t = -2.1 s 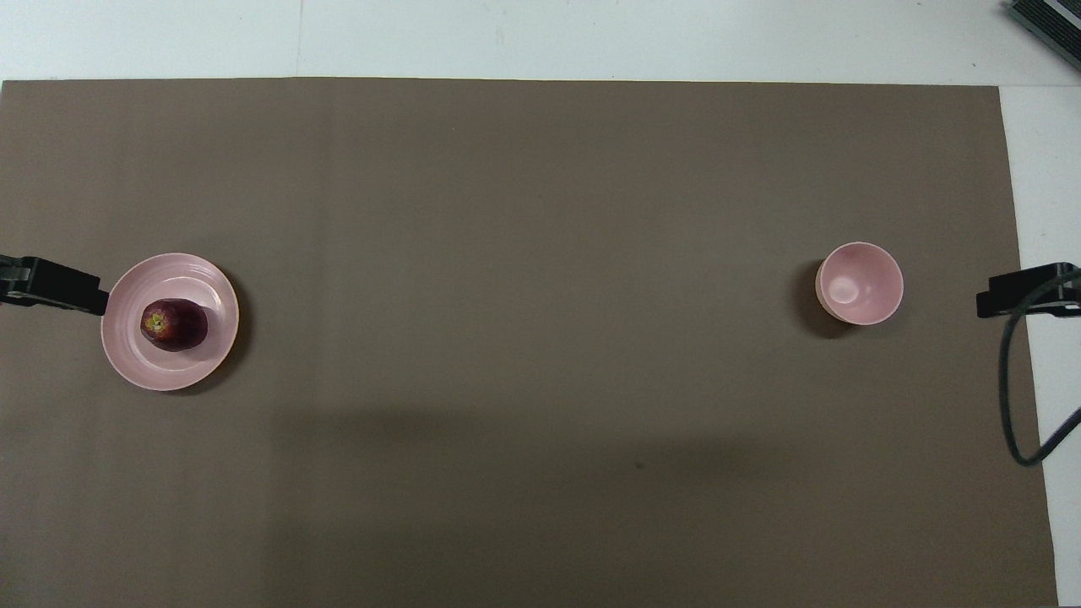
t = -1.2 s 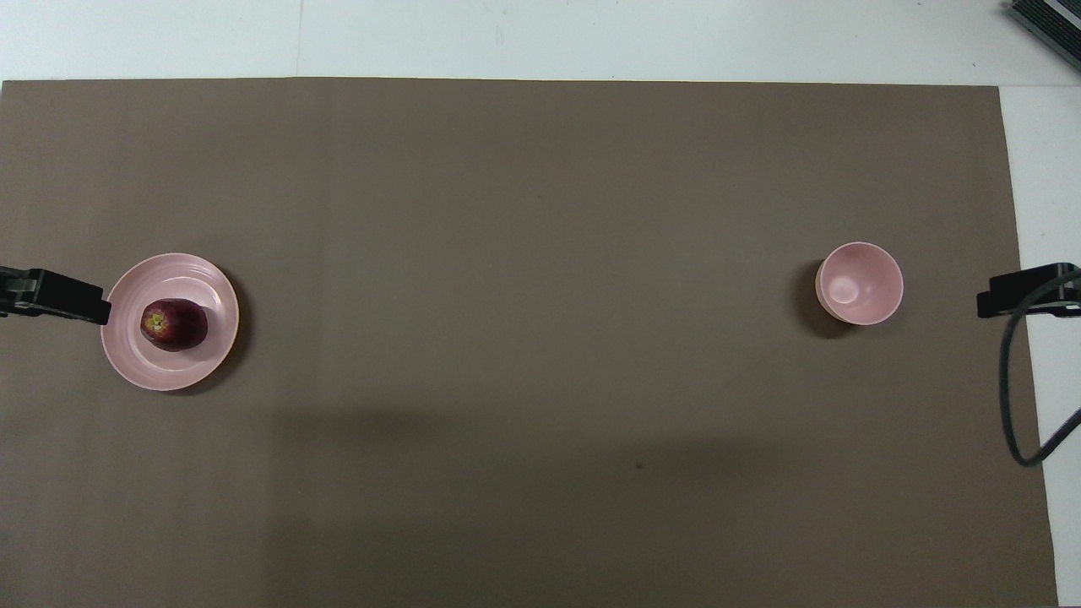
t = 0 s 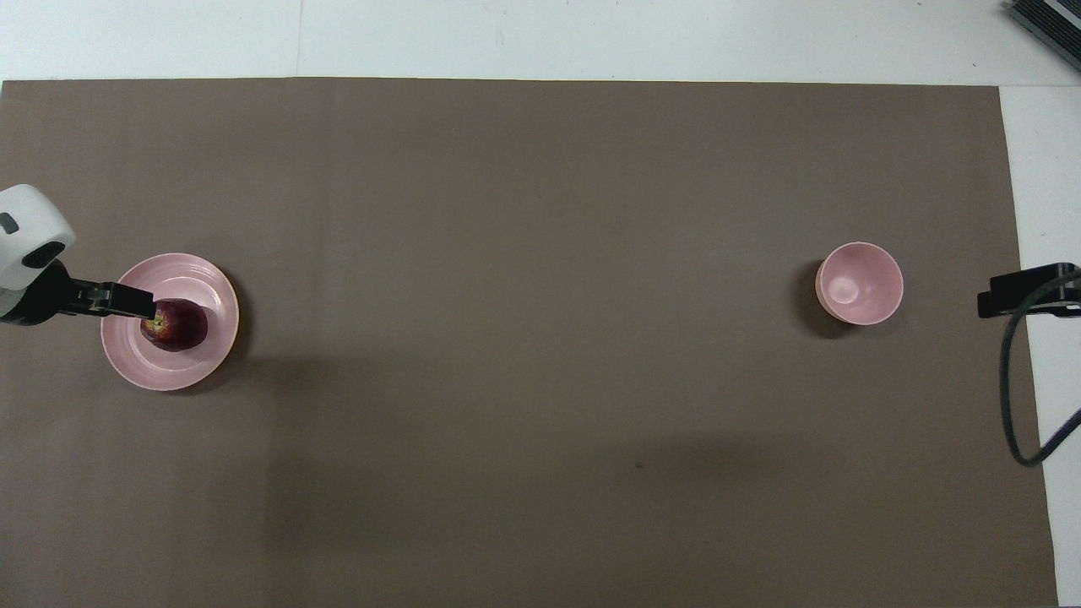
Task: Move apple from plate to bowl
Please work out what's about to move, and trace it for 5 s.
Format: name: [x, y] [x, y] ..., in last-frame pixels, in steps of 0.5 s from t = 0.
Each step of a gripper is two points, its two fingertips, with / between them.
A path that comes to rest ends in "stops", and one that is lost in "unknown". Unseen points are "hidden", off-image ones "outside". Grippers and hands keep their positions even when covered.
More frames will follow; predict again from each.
dark red apple: [174, 324] [174, 324] [174, 324] [174, 324] [174, 324] [172, 325] [164, 329] [166, 327] [179, 302] [200, 228] [209, 249]
robot's left gripper: [153, 310]/[80, 307] [187, 314]/[123, 313] [200, 320]/[139, 318] [203, 325]/[142, 323] [204, 326]/[143, 325] [199, 328]/[151, 327] [190, 332]/[128, 333] [191, 333]/[143, 334] [202, 306]/[152, 304] [232, 231]/[176, 221] [242, 261]/[185, 253]

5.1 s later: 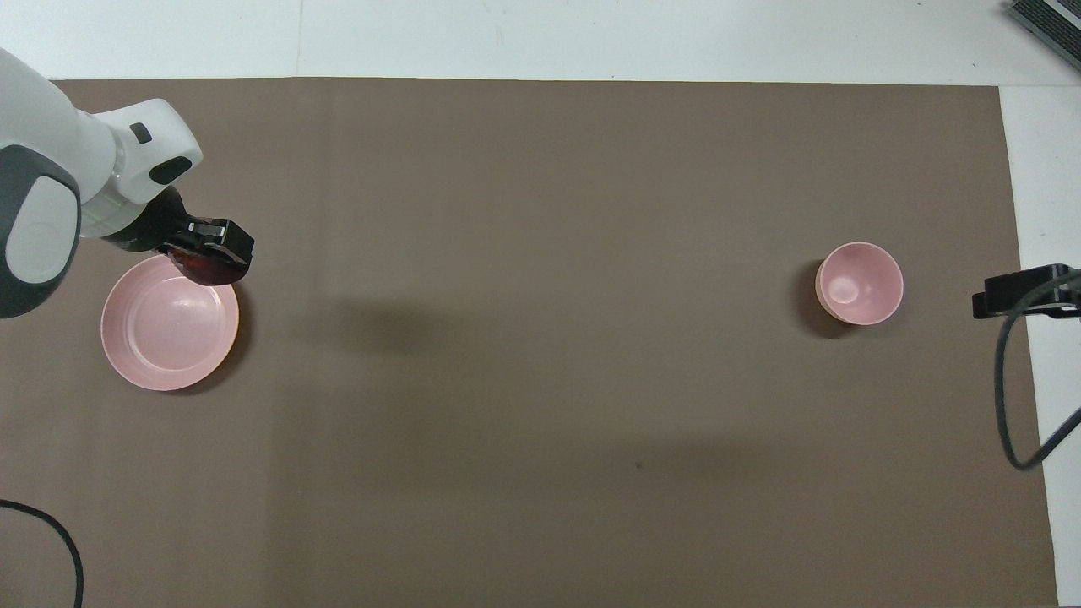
dark red apple: [209, 253] [239, 255] [315, 311] [406, 360] [501, 354] [567, 328] [639, 325] [727, 336] [787, 378] stops
robot's left gripper: [244, 261]/[186, 254] [273, 262]/[217, 258] [364, 324]/[309, 329] [434, 352]/[380, 377] [531, 341]/[483, 398] [626, 286]/[602, 353] [722, 285]/[707, 357] [782, 320]/[760, 390] [814, 343]/[787, 412] [820, 352]/[792, 420] [820, 340]/[792, 410]
robot's right gripper: [1079, 312]/[980, 306] [1051, 315]/[958, 317] [973, 305]/[897, 310] [887, 284]/[841, 288] [809, 268]/[787, 259] [809, 285]/[813, 268] [779, 304]/[779, 287] [762, 321]/[760, 305] [767, 345]/[767, 331] [776, 355]/[776, 347] [791, 369]/[795, 361]

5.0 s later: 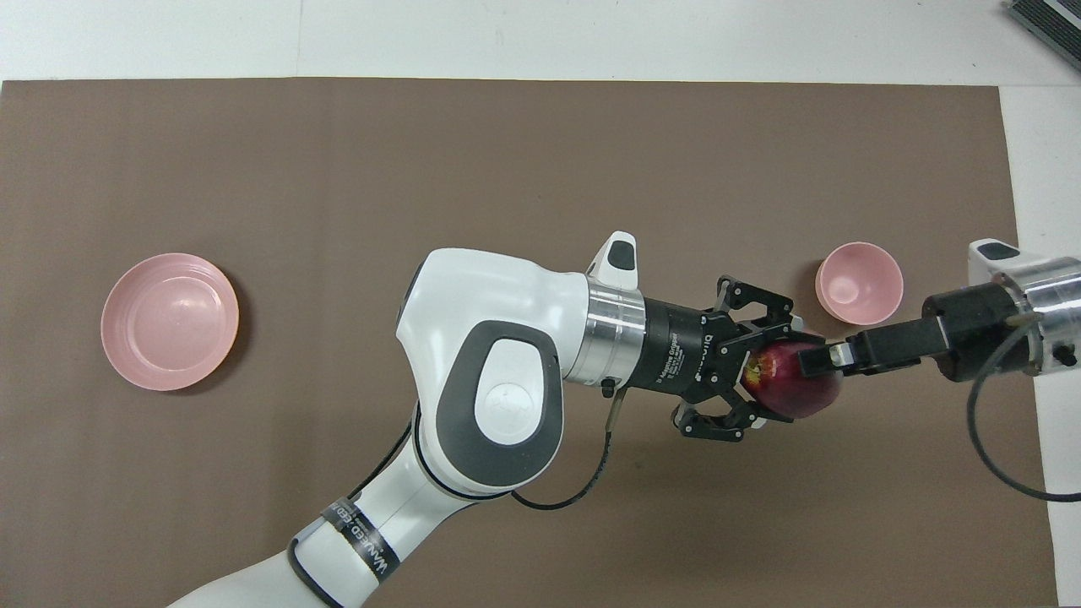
dark red apple: [794, 377] [794, 375] [794, 375] [792, 376] [785, 377] [784, 376] [810, 356] [845, 312] [877, 275] [888, 262] [888, 262]
robot's left gripper: [820, 340]/[792, 410] [820, 338]/[793, 407] [820, 339]/[793, 408] [820, 340]/[793, 409] [823, 330]/[787, 418] [775, 317]/[736, 401] [634, 307]/[584, 373] [515, 273]/[468, 335] [441, 279]/[383, 320] [323, 258]/[254, 267] [230, 249]/[158, 242]
robot's right gripper: [791, 369]/[795, 361] [799, 375]/[806, 368] [794, 380]/[797, 374] [794, 381]/[796, 374] [783, 384]/[782, 377] [786, 382]/[782, 376] [827, 361]/[806, 360] [876, 313]/[834, 322] [921, 265]/[868, 291] [926, 245]/[877, 279] [907, 252]/[859, 284]

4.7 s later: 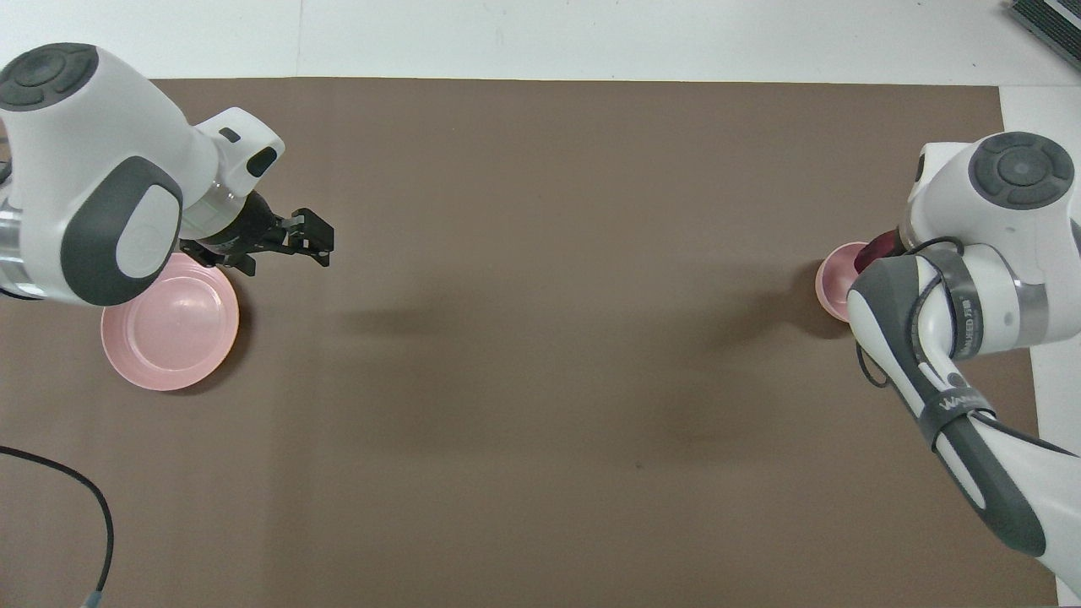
dark red apple: [888, 262] [883, 264] [869, 270] [858, 274] stops
robot's left gripper: [269, 254]/[200, 251] [215, 254]/[140, 248] [203, 249]/[124, 248] [165, 243]/[78, 242] [123, 263]/[25, 261] [112, 265]/[14, 265] [112, 266]/[14, 266] [118, 299]/[20, 297] [82, 305]/outside stops
robot's right gripper: [922, 247]/[874, 281] [901, 251]/[853, 283] [893, 256]/[847, 287] [890, 260]/[846, 290] [893, 259]/[843, 291] [900, 257]/[845, 290] [919, 252]/[857, 283] [940, 270]/[868, 283] [1031, 303]/[943, 310] [1050, 306]/[957, 314] outside/[998, 339]

